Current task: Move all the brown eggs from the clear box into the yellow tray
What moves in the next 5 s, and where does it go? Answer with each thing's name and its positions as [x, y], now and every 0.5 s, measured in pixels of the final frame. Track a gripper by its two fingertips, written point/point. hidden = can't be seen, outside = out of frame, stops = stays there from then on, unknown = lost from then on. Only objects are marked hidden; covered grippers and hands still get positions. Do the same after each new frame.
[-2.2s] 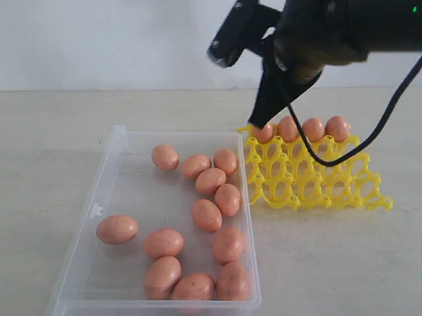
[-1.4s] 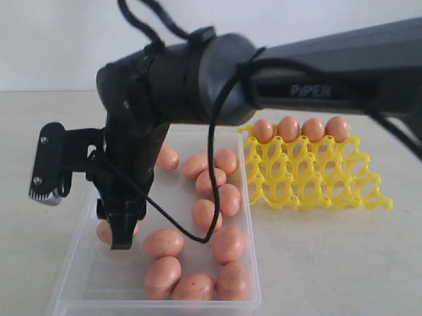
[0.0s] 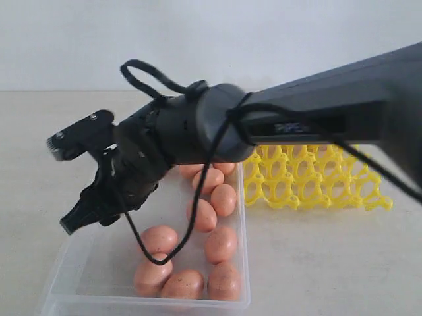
brown egg: hidden [175, 13] [323, 7] [277, 106] [268, 120] [266, 127] [266, 132] [265, 138] [263, 145] stops
robot's right gripper: [90, 216]/[118, 194] [153, 20]/[190, 13] outside [260, 132]/[274, 125] [256, 126]/[273, 116] [252, 132]/[268, 123] [252, 139]/[268, 129] [252, 144]/[268, 134] [245, 148]/[267, 133] [256, 46]/[284, 39] outside

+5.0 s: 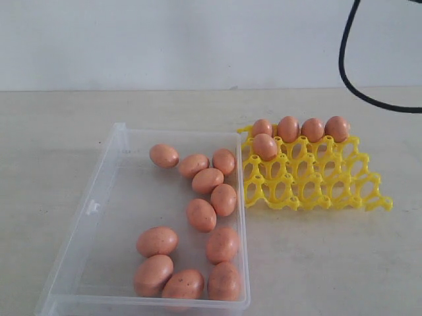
brown egg: [201, 215] [201, 215] [201, 215] [202, 218] [202, 221] [192, 196] [180, 165] [142, 100] [196, 83] [260, 66] [300, 72]
robot's right gripper: outside [262, 85]/[262, 85] [166, 188]/[166, 187] [172, 213]/[194, 191] [177, 222]/[199, 201] [176, 229]/[197, 209] [154, 171]/[179, 154] [109, 82]/[142, 75] [177, 79]/[208, 76] [249, 50]/[270, 56] [300, 54]/[310, 63]

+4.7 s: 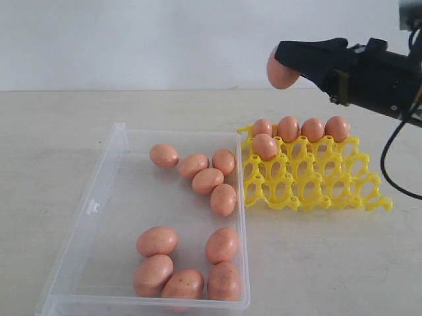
brown egg: [284, 66] [309, 76] [322, 92] [308, 125] [300, 130] [295, 138] [294, 147] stops
robot's right gripper: [277, 48]/[289, 57] [296, 76]/[310, 77] [305, 85]/[324, 76] [294, 125]/[310, 118] [286, 132]/[301, 125] [283, 135]/[298, 126] [281, 128]/[300, 118] [213, 98]/[214, 98] [152, 126]/[153, 126] [128, 153]/[128, 152] [131, 162]/[149, 136]

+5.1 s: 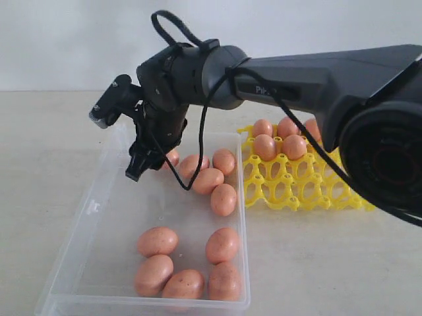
brown egg: [165, 157] [165, 160] [162, 157] [165, 109] hidden [352, 106] [330, 123] [316, 134] [314, 131] [317, 129] [319, 143]
robot's right gripper: [143, 166]/[160, 140] [152, 172]/[168, 147] [144, 167]/[159, 146] [188, 90]/[217, 89] outside [323, 111]/[331, 111] [311, 141]/[323, 134] [304, 133]/[317, 126] [299, 139]/[313, 131] [306, 133]/[320, 123] [304, 129]/[321, 118]

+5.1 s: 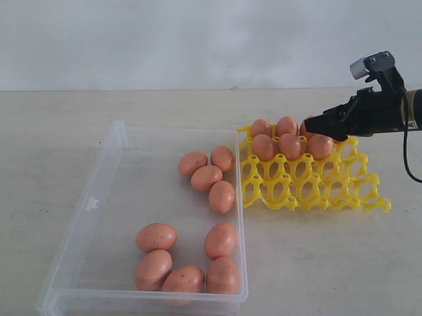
brown egg: [156, 238] [156, 238] [156, 238] [156, 238] [156, 240] hidden [341, 97] [352, 119] [343, 131] [344, 144] [345, 145]
brown egg: [154, 271] [154, 271] [154, 271] [152, 272] [148, 277] [143, 276] [143, 276] [144, 279] stops
robot's right gripper: [304, 126]/[322, 116] [227, 51]/[228, 51] [217, 107]/[217, 107] [140, 228]/[143, 193] [146, 257]/[152, 220] [143, 102]/[173, 103] [369, 32]/[387, 40] [336, 129]/[355, 127] [326, 128]/[346, 125] [324, 129]/[350, 128] [323, 91]/[347, 92]

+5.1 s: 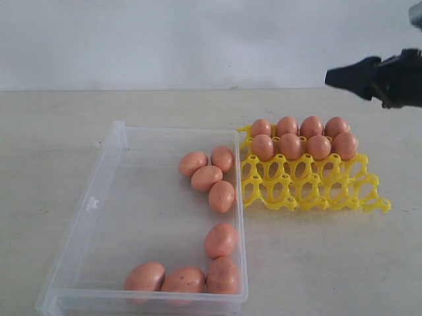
brown egg: [206, 178] [206, 178] [206, 178] [207, 178] [214, 176] [203, 163] hidden [345, 49] [306, 95] [266, 142] [266, 148]
brown egg: [193, 163] [193, 163] [193, 163] hidden [192, 163] [192, 165] [180, 153] [175, 158] [182, 155] [189, 153] [186, 152]
robot's right gripper: [325, 71]/[343, 75] [205, 114]/[206, 114] [164, 162]/[167, 155] [198, 194]/[198, 164] [203, 190]/[206, 162] [187, 173]/[202, 152] [148, 53]/[180, 44] [324, 39]/[350, 39] [265, 136]/[274, 130] [248, 146]/[261, 133] [247, 156]/[262, 143]

